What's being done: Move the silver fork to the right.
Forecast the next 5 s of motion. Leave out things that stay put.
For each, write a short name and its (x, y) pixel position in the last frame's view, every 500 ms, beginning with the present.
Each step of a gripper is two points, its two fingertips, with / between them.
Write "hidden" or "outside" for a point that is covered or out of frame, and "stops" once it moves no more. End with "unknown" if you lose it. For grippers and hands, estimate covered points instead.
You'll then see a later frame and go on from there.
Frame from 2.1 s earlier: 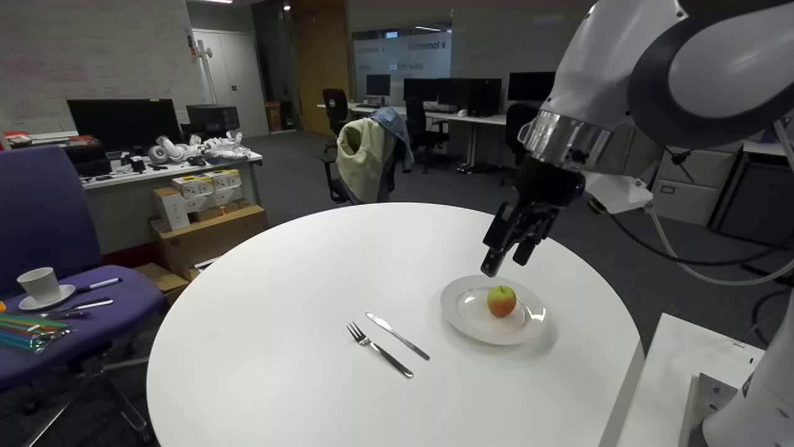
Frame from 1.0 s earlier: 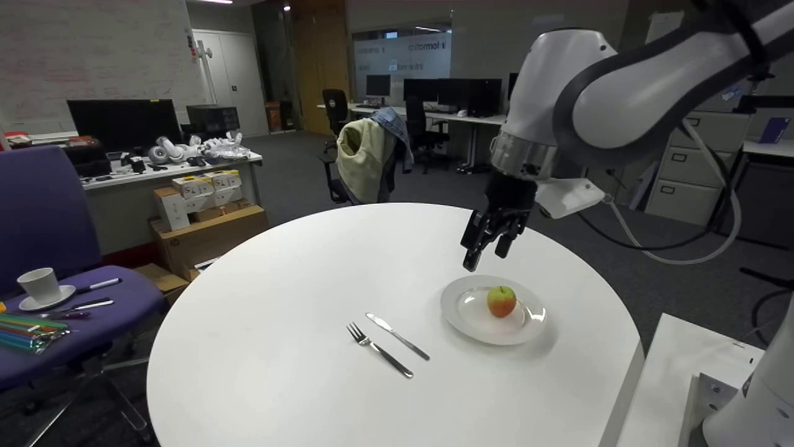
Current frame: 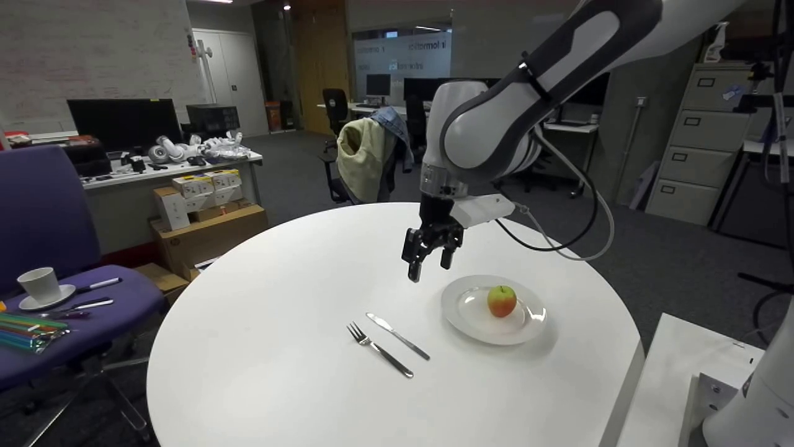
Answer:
gripper: (443, 267)/(415, 280) (444, 275)/(415, 288) (414, 296)/(387, 310) (372, 306)/(343, 324) (368, 322)/(343, 347) (373, 333)/(348, 359) (374, 336)/(348, 361) (379, 339)/(351, 363) (387, 344)/(360, 367) (383, 347)/(371, 357) (381, 349)/(377, 352)

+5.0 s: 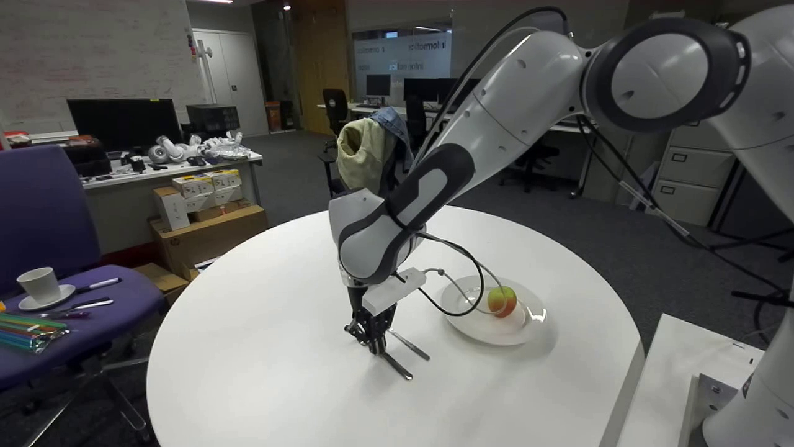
silver fork: (378, 350) (381, 341) (398, 334) (417, 336) (435, 338) (451, 339) (452, 340) (453, 341) (452, 343) stops
gripper: (381, 349)/(377, 352) (384, 340)/(380, 343) (399, 333)/(395, 336) (427, 331)/(424, 334) (444, 336)/(440, 339) (453, 339)/(449, 342) (460, 345)/(457, 348) (455, 341)/(452, 345) (453, 343)/(449, 347) stops

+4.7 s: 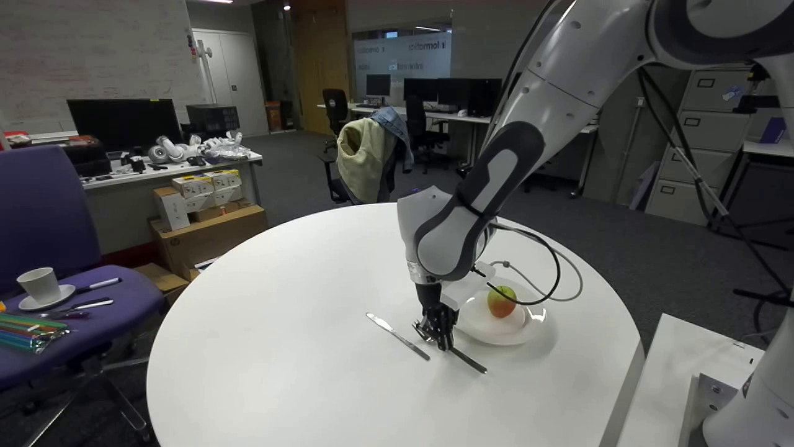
gripper: (448, 345)/(445, 349) (448, 347)/(445, 350) (447, 347)/(444, 350) (447, 347)/(445, 350) (449, 347)/(446, 350) (449, 346)/(446, 349) (452, 344)/(446, 350) (455, 340)/(446, 350) (453, 341)/(446, 348) (452, 340)/(446, 347) (444, 326)/(438, 332)

